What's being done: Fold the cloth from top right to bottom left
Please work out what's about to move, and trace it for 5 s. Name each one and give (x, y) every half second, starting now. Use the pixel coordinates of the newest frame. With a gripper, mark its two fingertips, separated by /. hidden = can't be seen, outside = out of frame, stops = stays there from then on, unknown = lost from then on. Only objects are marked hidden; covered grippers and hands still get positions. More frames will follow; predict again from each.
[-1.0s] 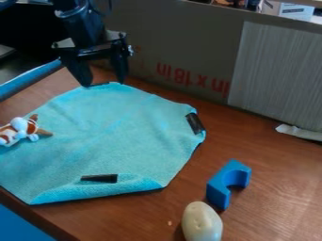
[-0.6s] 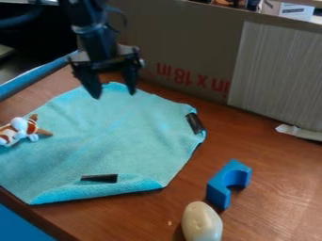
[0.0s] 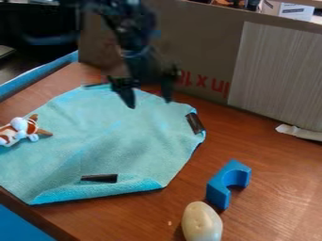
turquoise cloth: (100, 143) (100, 143) (100, 143) (100, 143) (99, 142) (99, 141) (97, 138) (82, 139) (59, 142) (49, 135) (44, 133)
black robot gripper: (132, 108)/(168, 103) (159, 126)/(195, 121) (174, 133)/(209, 130) (181, 130)/(216, 127) (183, 127)/(208, 124) (183, 123)/(197, 122) (177, 103)/(185, 101) (124, 106)/(131, 102) (49, 118)/(55, 113) (11, 106)/(18, 100) (2, 107)/(9, 100)

